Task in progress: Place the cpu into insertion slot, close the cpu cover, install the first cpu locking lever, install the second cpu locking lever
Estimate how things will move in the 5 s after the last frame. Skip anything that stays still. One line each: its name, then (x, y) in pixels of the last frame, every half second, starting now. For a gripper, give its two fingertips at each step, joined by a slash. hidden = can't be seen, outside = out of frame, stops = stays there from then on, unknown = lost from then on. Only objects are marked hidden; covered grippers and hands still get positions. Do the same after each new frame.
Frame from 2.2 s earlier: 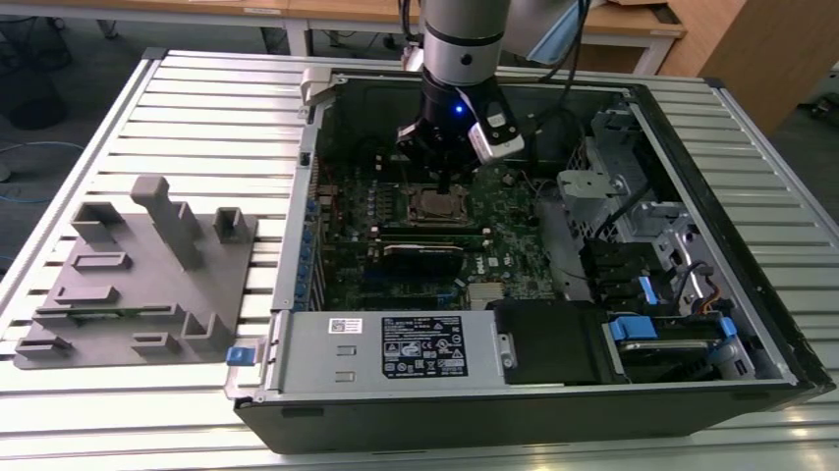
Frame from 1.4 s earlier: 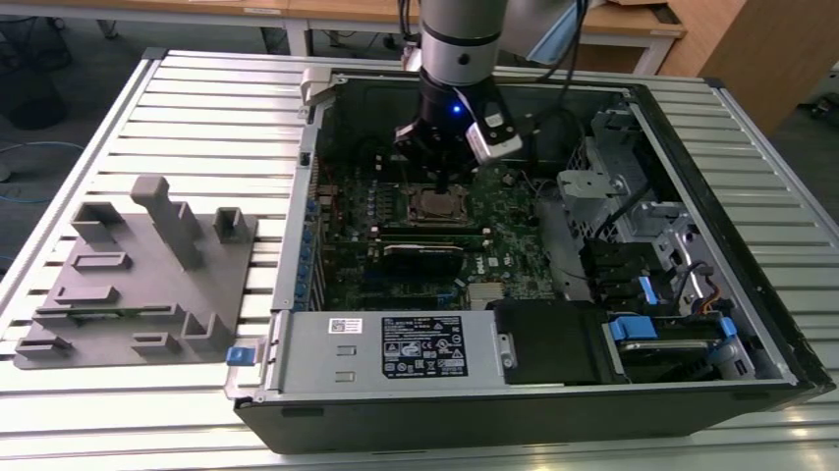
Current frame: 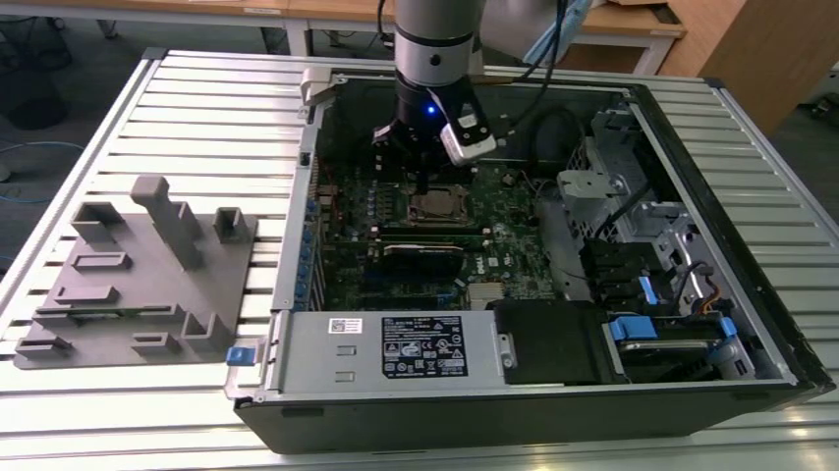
gripper: (421, 199)/(421, 199) (419, 199)/(418, 199) (419, 194)/(419, 194) (419, 193)/(418, 193) (409, 193)/(409, 193) (397, 194)/(397, 194) (395, 189)/(395, 189) (394, 185)/(394, 185) (393, 183)/(393, 183) stops

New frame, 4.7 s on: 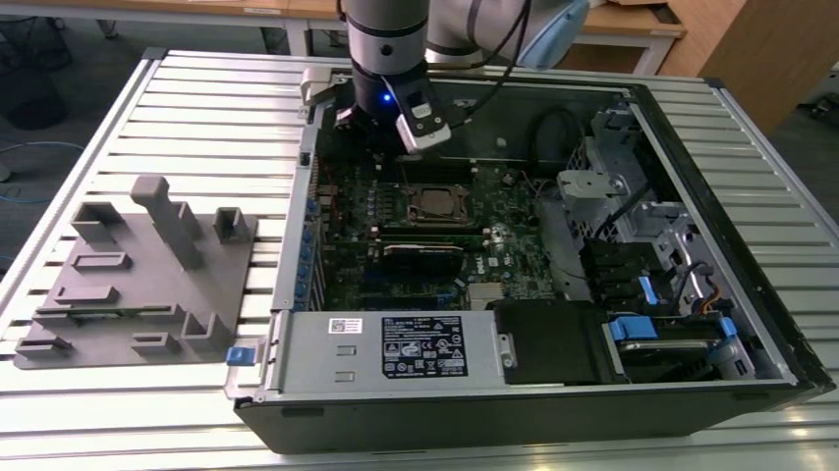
metal cpu locking lever: (402, 169) (402, 169) (402, 169) (404, 168) (413, 169) (430, 173) stops
gripper: (392, 180)/(392, 180) (392, 177)/(391, 177) (392, 173)/(391, 173) (392, 172)/(392, 172) (401, 173)/(401, 173) (411, 173)/(411, 173) (415, 173)/(415, 173) (422, 174)/(421, 174) (429, 174)/(428, 174) stops

